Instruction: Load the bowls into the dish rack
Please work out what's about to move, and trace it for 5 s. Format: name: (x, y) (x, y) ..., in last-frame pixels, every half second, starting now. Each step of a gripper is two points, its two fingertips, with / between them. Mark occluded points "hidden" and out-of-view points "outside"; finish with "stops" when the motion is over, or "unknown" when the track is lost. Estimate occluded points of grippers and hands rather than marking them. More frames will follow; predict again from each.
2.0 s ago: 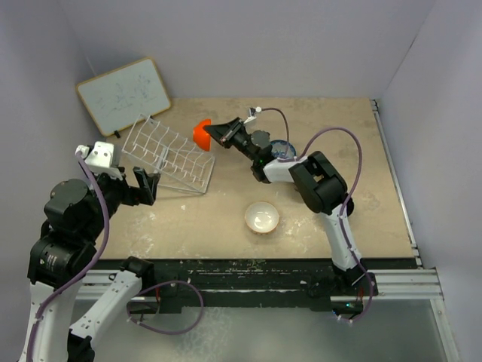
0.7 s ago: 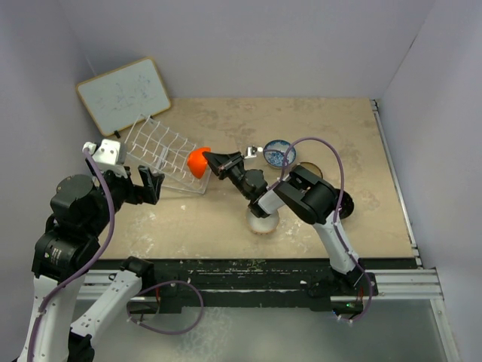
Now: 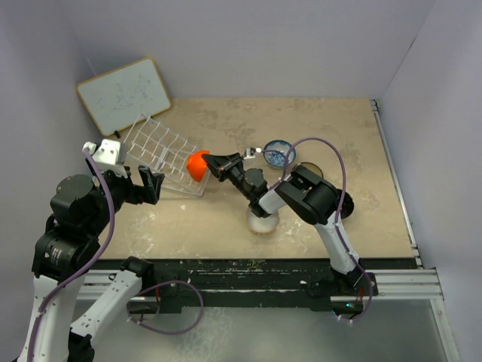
orange bowl: (198, 165) (202, 156) (207, 146) (206, 145) (201, 153) (200, 157) (198, 161) (197, 158) (196, 145) stops
robot's right gripper: (202, 156)/(202, 156) (201, 160)/(201, 160) (207, 141)/(207, 141) (210, 138)/(210, 138) (208, 146)/(208, 146) (204, 147)/(204, 147) (202, 151)/(202, 151) (201, 150)/(201, 150) (199, 133)/(200, 133) (202, 133)/(202, 133) (201, 141)/(201, 141)

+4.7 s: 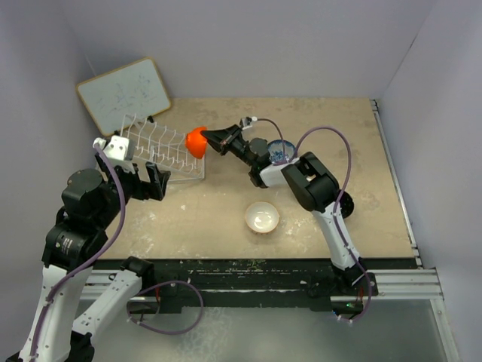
orange bowl: (197, 142) (199, 148) (201, 154) (211, 157) (217, 159) (216, 161) (214, 161) (216, 158) (220, 155) (218, 151) (209, 149)
robot's left gripper: (138, 164)/(169, 171) (138, 164)/(169, 171) (138, 164)/(169, 171) (138, 164)/(169, 171) (137, 164)/(168, 172) (134, 165)/(166, 172) (133, 166)/(165, 173) (133, 167)/(165, 174) (133, 167)/(164, 174) (133, 167)/(164, 175) (128, 165)/(160, 172)
robot's right gripper: (201, 134)/(201, 134) (200, 142)/(200, 142) (196, 145)/(196, 147) (198, 150)/(198, 151) (198, 133)/(207, 137) (194, 166)/(209, 164) (200, 160)/(210, 159) (202, 161)/(210, 159) (204, 162)/(212, 160) (208, 161)/(209, 161) (202, 137)/(202, 137)

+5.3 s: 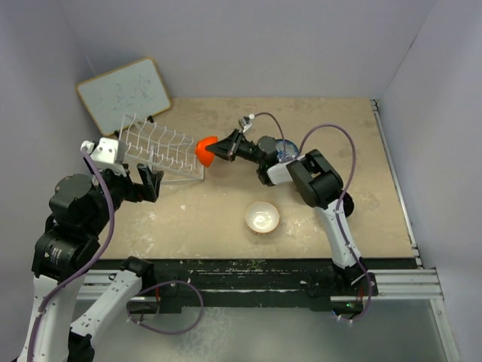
orange bowl: (206, 151) (202, 152) (197, 147) (196, 151) (197, 155) stops
robot's right gripper: (205, 149)/(205, 149) (205, 149)/(205, 149) (199, 143)/(199, 143) (198, 149)/(198, 149) (198, 151)/(198, 151) (197, 154)/(197, 156) (197, 154)/(198, 160) (198, 150)/(202, 158) (206, 155)/(216, 163) (235, 167)/(256, 166) (254, 151)/(275, 146)

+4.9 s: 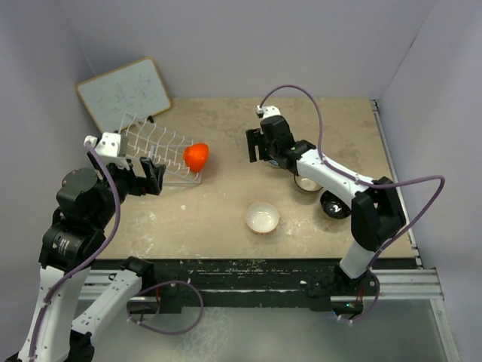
blue and white bowl: (280, 152) hidden hidden (280, 152) (280, 152) (280, 151) (224, 127) (187, 140) (184, 139) (186, 144) (187, 149)
robot's left gripper: (132, 160)/(164, 165) (132, 160)/(164, 166) (131, 162)/(163, 167) (131, 163)/(163, 168) (131, 164)/(163, 169) (131, 164)/(163, 169) (125, 163)/(158, 169) (120, 165)/(154, 169) stops
robot's right gripper: (252, 153)/(272, 148) (256, 159)/(276, 153) (257, 158)/(272, 153) (263, 156)/(270, 153) (266, 155)/(268, 154) (265, 153)/(265, 153) (218, 119)/(218, 119) (194, 136)/(194, 136) (192, 133)/(192, 133) (193, 135)/(193, 135) (196, 141)/(196, 141)

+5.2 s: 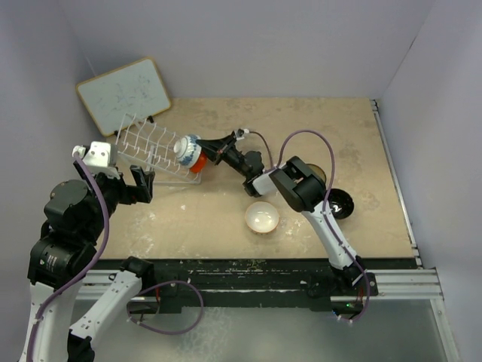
robot's right gripper: (196, 142)/(196, 142) (197, 145)/(196, 146) (198, 143)/(196, 149) (200, 143)/(197, 152) (205, 146)/(203, 156) (209, 150)/(209, 158) (248, 145)/(270, 148) (286, 173)/(307, 173) (289, 182)/(302, 181) (294, 181)/(299, 181) (296, 180)/(296, 180)

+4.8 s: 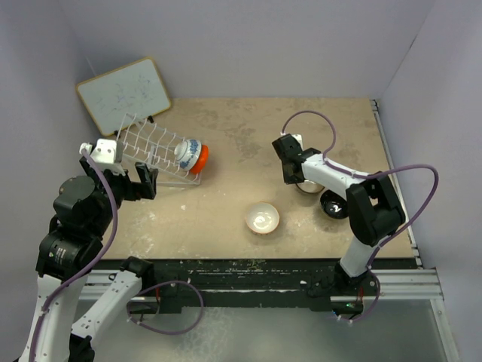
brown patterned bowl: (310, 179) (302, 171) (231, 121) (187, 121) (179, 123) (174, 135) (174, 140) (175, 143) (177, 145) (178, 147) (179, 149)
robot's left gripper: (122, 165)/(156, 169) (122, 165)/(156, 169) (119, 163)/(153, 167) (114, 164)/(149, 168) (112, 165)/(147, 169) stops
robot's right gripper: (295, 180)/(296, 180) (287, 170)/(287, 170) (230, 119)/(230, 119) (189, 115)/(189, 115) (188, 116)/(188, 116) (182, 128)/(182, 128) (182, 130)/(182, 130) (183, 133)/(183, 133) (185, 136)/(185, 136) (187, 137)/(187, 137) (187, 141)/(187, 142)

